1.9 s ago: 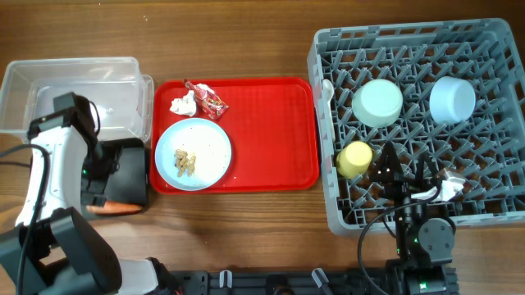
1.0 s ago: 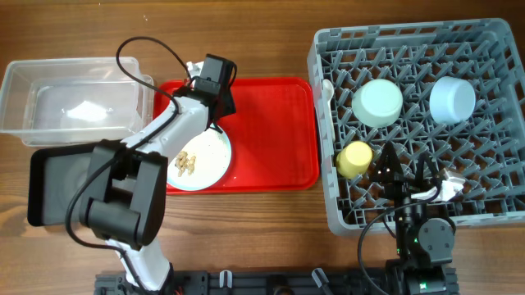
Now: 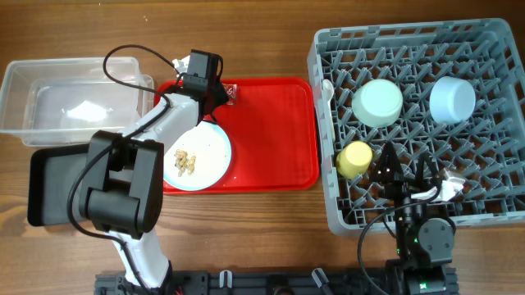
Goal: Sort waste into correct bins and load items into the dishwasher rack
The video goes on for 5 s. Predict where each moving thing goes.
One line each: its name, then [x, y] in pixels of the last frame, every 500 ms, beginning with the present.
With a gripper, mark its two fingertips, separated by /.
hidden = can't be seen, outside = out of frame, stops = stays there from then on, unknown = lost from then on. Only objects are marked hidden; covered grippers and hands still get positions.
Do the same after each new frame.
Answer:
red snack wrapper: [216, 93] [216, 99] [216, 109] [216, 110] [182, 112] [125, 114] [91, 116] stops
robot's left gripper: [202, 98]/[218, 90] [214, 96]/[214, 96] [209, 82]/[210, 81] [195, 107]/[211, 99] [204, 88]/[204, 88] [76, 91]/[84, 78] [144, 89]/[167, 77] [173, 108]/[181, 106] [156, 74]/[156, 74] [160, 98]/[186, 88] [182, 99]/[182, 99]

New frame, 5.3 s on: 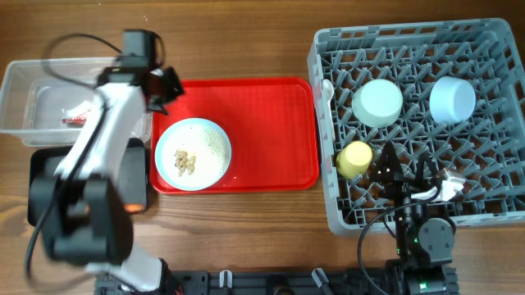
light blue plate: [194, 154] [194, 154] [194, 154] [194, 153] [191, 151] [193, 150] [193, 148] [196, 144] [199, 141] [183, 126] [144, 149]
tan food scraps: [185, 162] [185, 162] [185, 162] hidden hidden hidden hidden hidden hidden [169, 132] hidden
robot's left gripper: [166, 91]/[166, 90] [86, 106]/[118, 81] [207, 124]/[223, 122] [229, 151]/[229, 151] [228, 138]/[236, 137] [230, 149]/[230, 149] [229, 139]/[229, 139] [234, 139]/[235, 139] [234, 140]/[234, 140] [223, 120]/[223, 120] [176, 127]/[176, 127]

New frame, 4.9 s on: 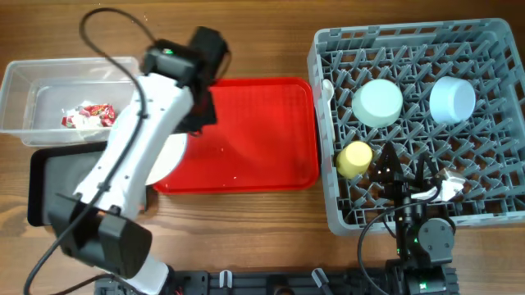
light blue plate: [149, 146] [127, 160] [125, 168] [107, 165] [142, 143] [256, 89] [328, 76] [350, 109] [343, 121] stops
tan food scraps: hidden [115, 184] [113, 192] [112, 196] [108, 198] [100, 200] [95, 201] [95, 201] hidden [95, 201] [95, 201]
white rice grains: hidden [125, 174] [113, 182] [108, 184] [103, 184] [99, 182] stops
robot's left gripper: [186, 128]/[186, 128] [160, 134]/[160, 134] [141, 140]/[141, 140] [104, 143]/[104, 143] [83, 152]/[83, 152] [196, 94]/[196, 94] [337, 72]/[337, 72] [277, 90]/[295, 70] [191, 134]/[226, 126] [147, 125]/[192, 115] [138, 159]/[177, 156]

